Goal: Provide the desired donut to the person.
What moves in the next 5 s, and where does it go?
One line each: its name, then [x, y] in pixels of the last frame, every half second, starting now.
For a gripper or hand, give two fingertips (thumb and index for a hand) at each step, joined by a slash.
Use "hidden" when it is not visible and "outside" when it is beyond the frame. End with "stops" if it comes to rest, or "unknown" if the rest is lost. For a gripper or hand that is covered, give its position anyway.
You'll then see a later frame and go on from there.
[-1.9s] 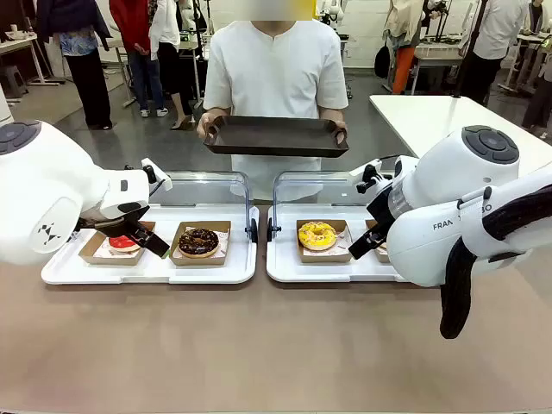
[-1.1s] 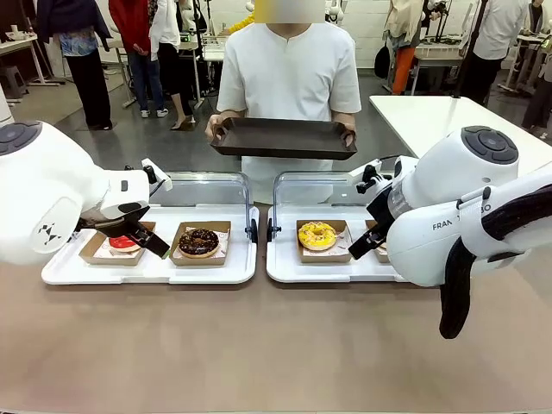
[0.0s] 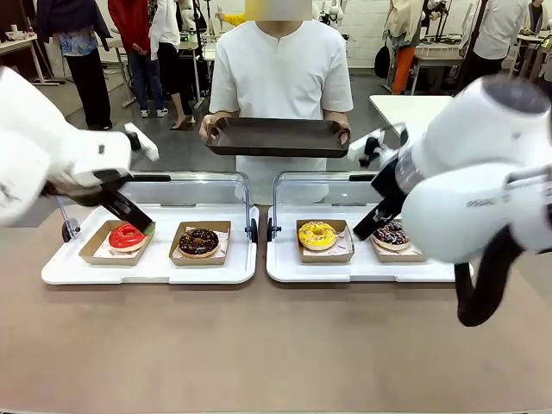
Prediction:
robot's left gripper: [145, 227]/[117, 206] [104, 160]/[71, 133] [106, 155]/[72, 128] [89, 160]/[73, 141] [26, 156]/[49, 146] outside/[14, 162] outside outside stops
robot's right gripper: [389, 210]/[359, 233] [418, 138]/[377, 158] [418, 138]/[376, 158] [443, 130]/[420, 137] [488, 137]/[505, 134] [528, 137]/[532, 140] outside outside stops

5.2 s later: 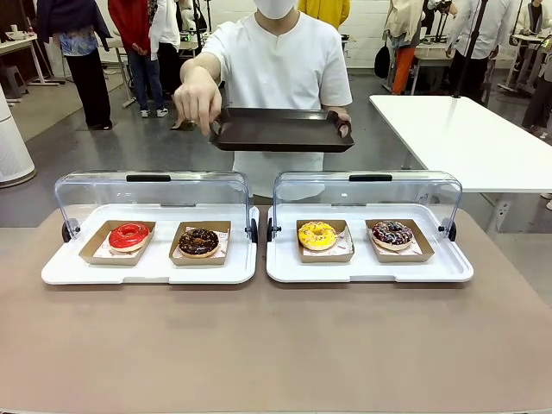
hand on the left: [216, 116]/[206, 135] [216, 135]/[209, 161] [213, 143]/[207, 171] [207, 140]/[204, 170] [207, 139]/[204, 168] [209, 140]/[206, 168] [212, 140]/[208, 166] [214, 141]/[210, 166] [215, 141]/[211, 168] stops
robot's left gripper: outside outside outside outside outside [20, 181]/[33, 164] [114, 236]/[124, 208] [151, 268]/[158, 238] [162, 272]/[168, 243] [162, 272]/[169, 243] [171, 266]/[179, 239]

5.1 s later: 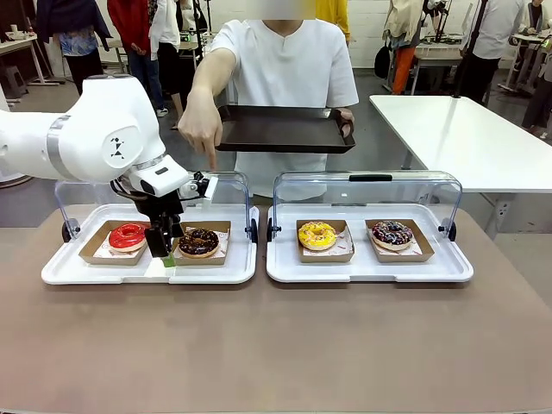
hand on the left: [218, 143]/[214, 172] [218, 144]/[214, 172] [218, 145]/[214, 173] [218, 146]/[215, 173] [219, 145]/[215, 173] [219, 145]/[215, 173] [219, 145]/[216, 173] [219, 144]/[216, 172] [218, 143]/[215, 172] [217, 144]/[214, 172] [216, 129]/[215, 150]
robot's left gripper: [171, 265]/[179, 239] [168, 268]/[177, 242] [171, 274]/[180, 245] [172, 274]/[179, 244] [170, 269]/[176, 241] [170, 269]/[176, 243] [168, 271]/[174, 244] [170, 277]/[176, 252] [175, 271]/[177, 263] [176, 267]/[176, 266] [176, 266]/[176, 265]

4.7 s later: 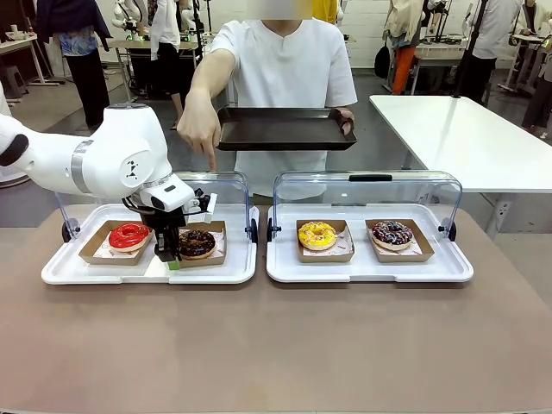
chocolate donut in a cardboard box: [197, 244] [197, 244] [195, 237] [184, 231] [192, 202] [207, 163] [211, 146] [213, 147] [213, 148] [212, 148] [221, 129]
dark serving tray with handles: [285, 129] [284, 130] [285, 135] [281, 133] [278, 131] [278, 130] [275, 131] [270, 140] [267, 147] [264, 153] [264, 154]
hand on the left: [216, 144]/[214, 172] [216, 118]/[216, 135] [216, 116]/[216, 135] [216, 116]/[213, 131] [215, 114]/[210, 129] [215, 115]/[210, 129] [211, 115]/[206, 129] [204, 123]/[197, 135] [197, 128]/[190, 141] [191, 132]/[185, 148] [187, 132]/[185, 149]
hand on the right: [342, 114]/[347, 129] [343, 116]/[348, 130] [345, 119]/[348, 135] [342, 118]/[346, 133] [340, 116]/[344, 131] [340, 115]/[343, 130] [338, 115]/[343, 131] [339, 122]/[343, 140] [340, 127]/[344, 146] [341, 130]/[345, 151] [342, 131]/[346, 152]
robot's left gripper: [175, 267]/[176, 265] [176, 265]/[176, 265] [175, 251]/[175, 251] [153, 239]/[153, 239] [153, 220]/[153, 220] [174, 166]/[174, 166] [183, 151]/[183, 151] [184, 152]/[184, 152] [184, 152]/[184, 152] [184, 152]/[184, 152] [194, 131]/[194, 131]

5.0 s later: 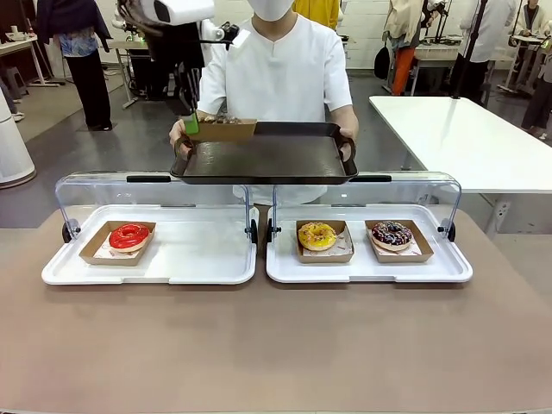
chocolate donut in a cardboard box: [221, 129] [230, 124] [225, 133] [225, 137] [223, 139] [223, 140] [221, 141] [222, 137] [226, 130] [231, 131] [236, 132]
dark serving tray with handles: [264, 154] [263, 152] [262, 151] [263, 150] [263, 150] [263, 150] [261, 151] [263, 146] [267, 139] [269, 139] [272, 139]
hand on the left: [187, 132]/[185, 149] [191, 133]/[184, 149] [190, 132]/[183, 148] [191, 132]/[184, 148] [188, 131]/[183, 148] [186, 131]/[182, 148] [183, 132]/[181, 149] [186, 128]/[183, 146] [193, 122]/[188, 139] [200, 123]/[195, 139] [206, 124]/[202, 139]
hand on the right: [342, 131]/[346, 152] [341, 130]/[345, 150] [340, 129]/[344, 149] [340, 129]/[345, 149] [339, 129]/[344, 149] [338, 129]/[343, 148] [336, 129]/[341, 148] [336, 124]/[342, 143] [337, 116]/[343, 135] stops
robot's left gripper: [194, 131]/[194, 131] [206, 126]/[206, 126] [202, 135]/[202, 134] [201, 142]/[202, 142] [196, 145]/[204, 133] [195, 144]/[203, 131] [193, 143]/[203, 126] [161, 138]/[178, 120] [102, 165]/[123, 140] stops

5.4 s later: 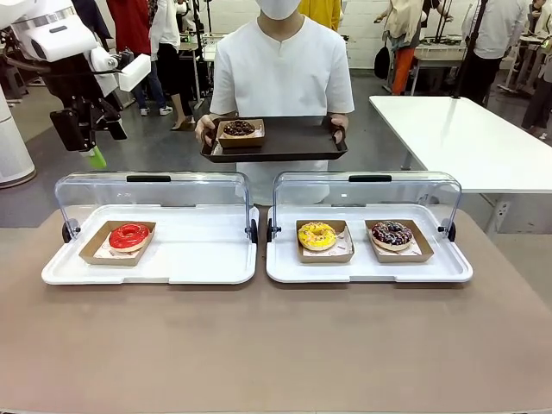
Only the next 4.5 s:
chocolate donut in a cardboard box: [241, 133] [241, 134] [241, 136] [239, 136] [236, 134] [235, 131] [231, 133] [233, 133] [232, 133] [227, 132]
dark serving tray with handles: [274, 140] [276, 141] [275, 143] [273, 142] [270, 141] [268, 138] [264, 140] [266, 140] [264, 139] [258, 138]
hand on the left: [211, 125]/[208, 140] [214, 127]/[209, 142] [215, 128]/[209, 143] [214, 129]/[207, 142] [212, 127]/[204, 141] [210, 125]/[203, 139] [209, 126]/[200, 141] [210, 126]/[202, 141] [209, 126]/[201, 141] [203, 125]/[195, 140]
hand on the right: [333, 121]/[338, 136] [334, 122]/[340, 138] [334, 124]/[339, 140] [332, 124]/[337, 140] [330, 123]/[335, 139] [341, 116]/[348, 108] [336, 62]/[348, 53] [324, 115]/[330, 132] [323, 136]/[327, 164] [323, 137]/[327, 166]
robot's left gripper: [100, 166]/[121, 141] [47, 153]/[71, 129] outside/[31, 145] outside/[11, 160] outside outside outside outside outside outside

